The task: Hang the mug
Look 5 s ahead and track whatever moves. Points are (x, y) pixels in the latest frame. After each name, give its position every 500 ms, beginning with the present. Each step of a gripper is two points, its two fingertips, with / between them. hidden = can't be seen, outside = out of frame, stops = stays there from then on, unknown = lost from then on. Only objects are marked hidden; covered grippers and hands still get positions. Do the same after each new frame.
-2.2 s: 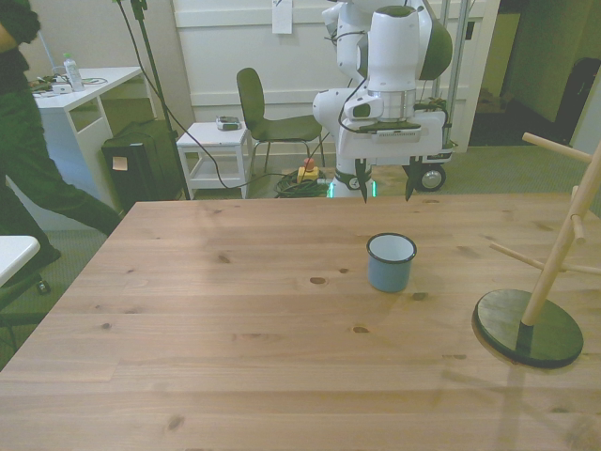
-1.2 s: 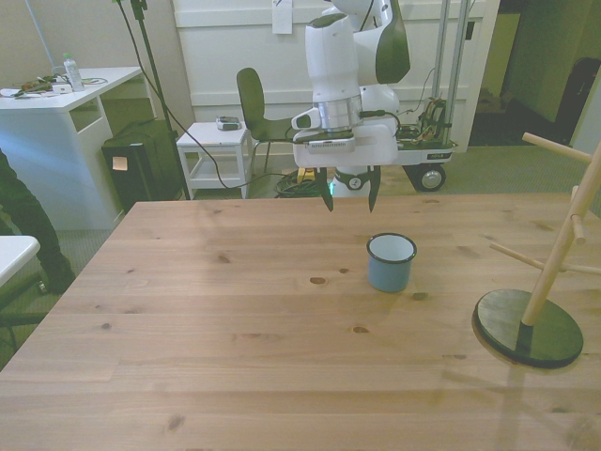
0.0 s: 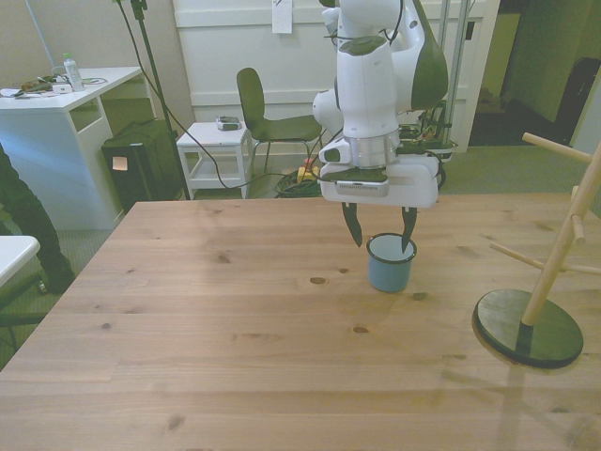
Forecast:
blue enamel mug: (391, 262) (395, 263) (397, 264) (397, 264) (388, 258) (380, 217) (373, 168) (389, 129) (386, 101) (371, 97) (370, 89)
gripper: (362, 240)/(403, 246) (370, 255)/(411, 262) (371, 256)/(404, 262) (372, 255)/(390, 258) (366, 257)/(368, 257) (352, 223)/(352, 223) (347, 172)/(347, 172) (361, 134)/(361, 134) (356, 104)/(356, 104) (339, 104)/(339, 104) (337, 94)/(337, 94)

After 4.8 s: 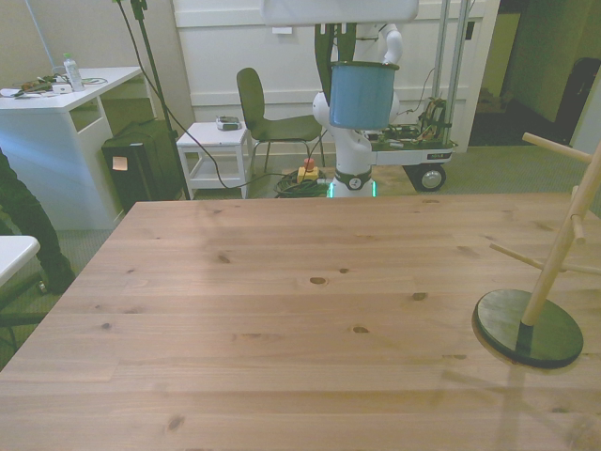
blue enamel mug: (362, 95) (381, 79) (411, 85) (438, 97) (463, 101) (481, 113) (498, 136) (507, 129) (495, 122) (513, 134) (527, 142)
gripper: (332, 101)/(332, 101) (350, 87)/(350, 87) (378, 92)/(378, 92) (405, 101)/(405, 101) (427, 106)/(427, 106) (448, 115)/(448, 115) (459, 134)/(459, 134) (469, 129)/(469, 129) (459, 122)/(459, 122) (476, 134)/(476, 134) (488, 141)/(488, 141)

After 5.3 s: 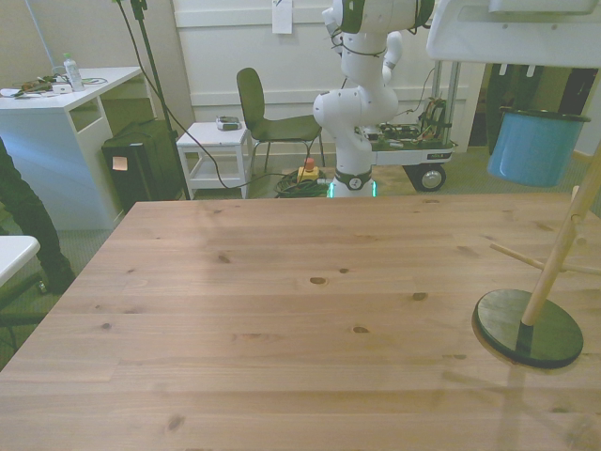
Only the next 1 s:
blue enamel mug: (535, 147) (542, 164) (518, 178)
wooden mug tree with dark base: (548, 270) (539, 266) (536, 266)
gripper: (496, 145)/(496, 145) (501, 161)/(501, 161) (496, 160)/(500, 160)

